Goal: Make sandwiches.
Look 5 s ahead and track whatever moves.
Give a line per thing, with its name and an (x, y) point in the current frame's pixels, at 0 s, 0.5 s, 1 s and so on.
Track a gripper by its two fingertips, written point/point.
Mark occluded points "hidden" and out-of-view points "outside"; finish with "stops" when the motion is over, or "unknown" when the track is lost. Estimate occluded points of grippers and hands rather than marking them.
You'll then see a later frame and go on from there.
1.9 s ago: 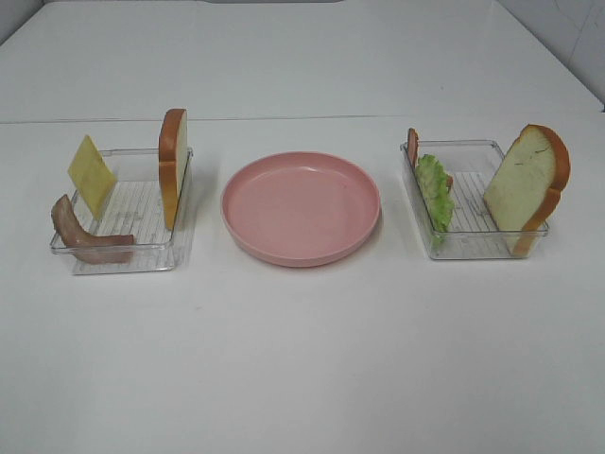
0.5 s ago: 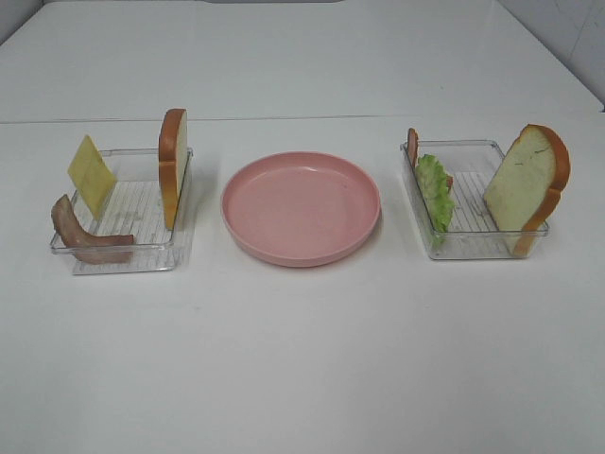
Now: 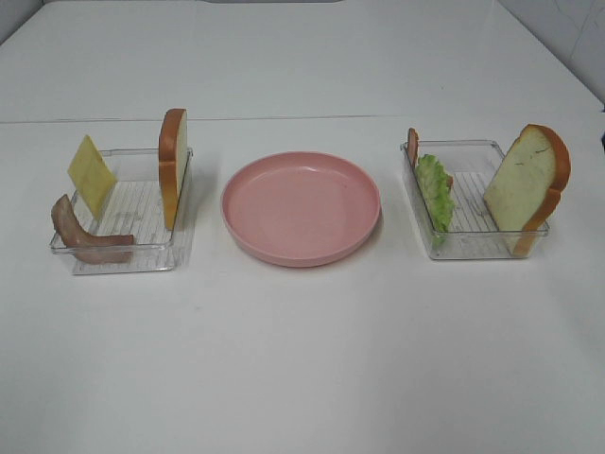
white bread slice: (527, 189) (527, 189) (527, 189) (527, 189) (527, 190) (536, 177) (541, 110) (471, 31) (359, 99) (293, 156) (290, 176)
right gripper: outside (553, 89)/(603, 96) (528, 131)/(600, 140) (505, 165)/(584, 176) (517, 172)/(558, 172) (532, 162)/(550, 156) (542, 85)/(560, 81) outside outside (294, 138)/(310, 139) (291, 159)/(307, 161)

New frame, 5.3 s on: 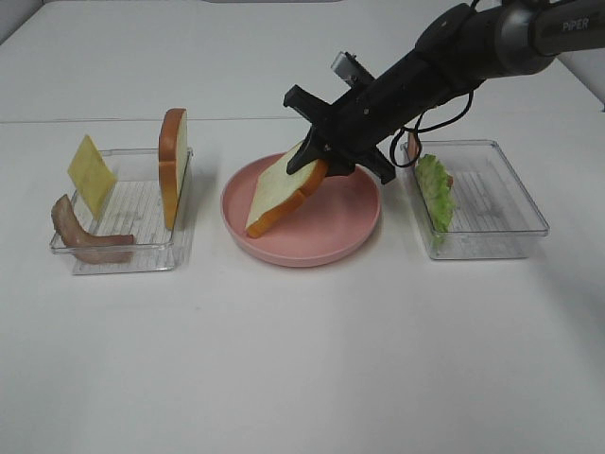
white bread slice: (287, 188) (297, 195) (305, 205) stops
green lettuce leaf: (435, 195) (435, 195) (435, 195) (435, 195) (435, 195) (435, 195) (435, 195) (435, 196) (436, 197) (440, 187) (394, 129)
right gripper: (289, 172)/(305, 174) (301, 170)/(343, 183) (318, 155)/(375, 170) (352, 145)/(424, 153) (395, 153)/(473, 148) (400, 174)/(477, 170) (397, 195)/(469, 194) (408, 204)/(454, 202) (427, 203)/(437, 199) (434, 185)/(442, 181) (388, 123)/(395, 120)

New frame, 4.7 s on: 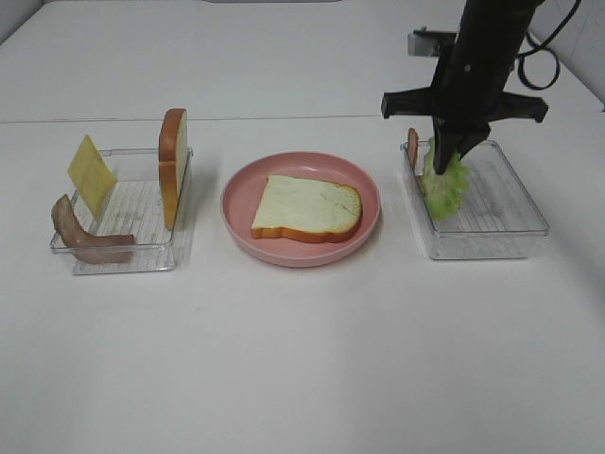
green lettuce leaf: (443, 180) (361, 96) (282, 137) (278, 184) (289, 198) (299, 207) stops
right gripper: (439, 173)/(445, 169) (354, 90)/(362, 87) (275, 122)/(283, 121) (274, 170)/(282, 169) (293, 189)/(301, 188) (307, 183)/(340, 190) (328, 148)/(391, 159) (352, 123)/(426, 130) (374, 111)/(450, 111) (381, 106)/(454, 106) (382, 135)/(447, 141)

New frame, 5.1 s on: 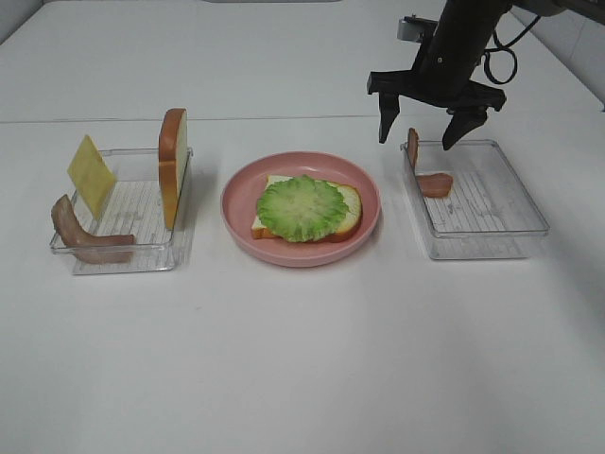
bacon strip: (426, 169) (426, 169) (426, 169) (425, 148) (423, 126) (406, 120) (378, 124) (350, 128) (281, 134) (240, 153) (260, 184)
right gripper: (382, 143)/(446, 149) (372, 149)/(430, 159) (394, 152)/(426, 156) (406, 127)/(427, 129) (417, 103)/(427, 102) (405, 92)/(411, 92) (377, 90)/(382, 93) (349, 89)/(354, 94) (282, 101)/(286, 106) (242, 122)/(247, 127) (262, 154)/(268, 158)

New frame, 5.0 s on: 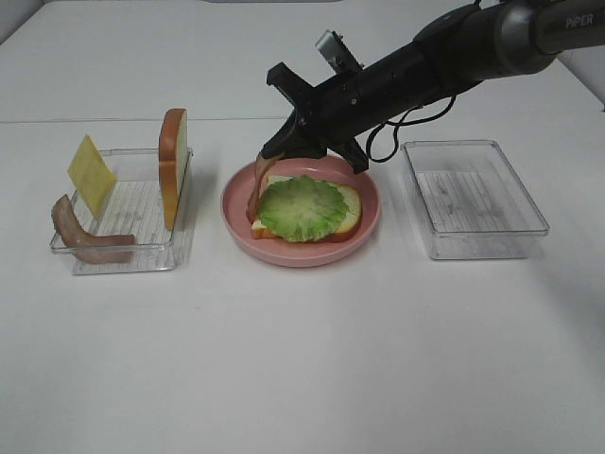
bacon strip: (260, 184) (268, 182) (286, 186) (305, 192) (317, 198) stops
right gripper: (262, 154)/(268, 158) (278, 154)/(283, 157) (302, 160)/(308, 162) (320, 164)/(339, 166) (323, 145)/(397, 148) (400, 110)/(488, 104) (493, 128)/(589, 127) outside outside outside outside

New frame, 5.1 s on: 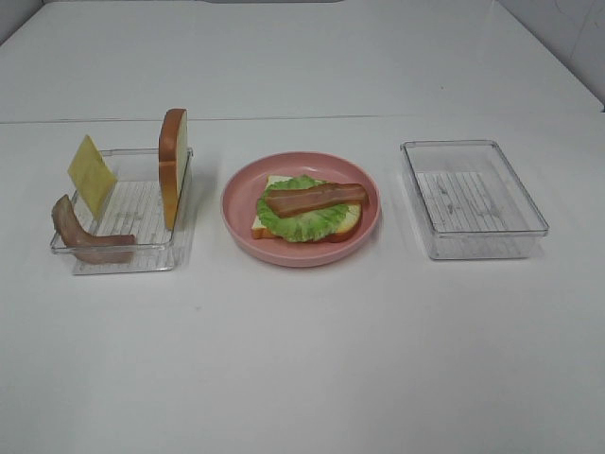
left gripper: outside outside outside outside outside outside (1, 205)/(83, 210) (4, 210)/(93, 216) (26, 219)/(81, 222) (35, 219)/(74, 221) (55, 218)/(65, 220)

